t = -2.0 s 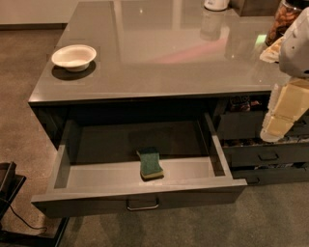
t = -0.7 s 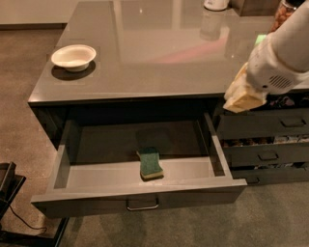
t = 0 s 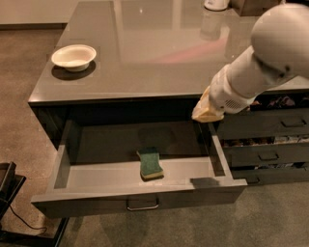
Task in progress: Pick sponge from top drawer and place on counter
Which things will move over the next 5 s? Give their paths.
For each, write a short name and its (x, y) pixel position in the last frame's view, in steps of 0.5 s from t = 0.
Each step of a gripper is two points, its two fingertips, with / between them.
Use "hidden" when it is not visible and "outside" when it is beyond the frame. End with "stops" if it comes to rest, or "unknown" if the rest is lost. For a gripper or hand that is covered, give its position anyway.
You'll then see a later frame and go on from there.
robot gripper with tan fingers: (194, 119)/(193, 114) (172, 135)/(171, 131) (160, 145)/(159, 141) (155, 152)/(154, 148) (148, 160)/(147, 156) (148, 175)/(143, 142) (148, 181)/(141, 136) (148, 181)/(142, 134) (151, 182)/(143, 134) (152, 181)/(144, 140) (153, 180)/(145, 146)

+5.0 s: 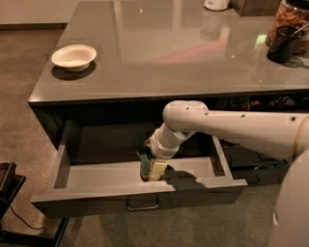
green and yellow sponge: (150, 164) (154, 160) (157, 156) (162, 137) (164, 114) (164, 99) (163, 98) (160, 86) (158, 72) (157, 68) (158, 69)
robot gripper with tan fingers: (153, 180)/(145, 146) (157, 174)/(148, 144) (162, 168)/(151, 142) (166, 148)/(155, 122) (167, 127)/(158, 99) (167, 113)/(158, 85) (165, 110)/(157, 84) (162, 99)/(154, 72) (159, 85)/(153, 58) (159, 80)/(152, 53) (158, 81)/(153, 48)

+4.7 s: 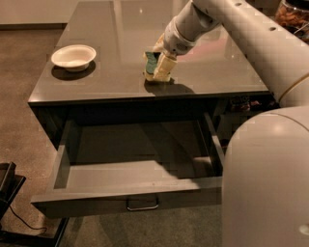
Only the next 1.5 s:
green and yellow sponge: (156, 67) (158, 71) (160, 75) (162, 77)
robot gripper with tan fingers: (158, 79)/(152, 52) (159, 82)/(154, 45) (159, 85)/(155, 39) (159, 87)/(156, 35)

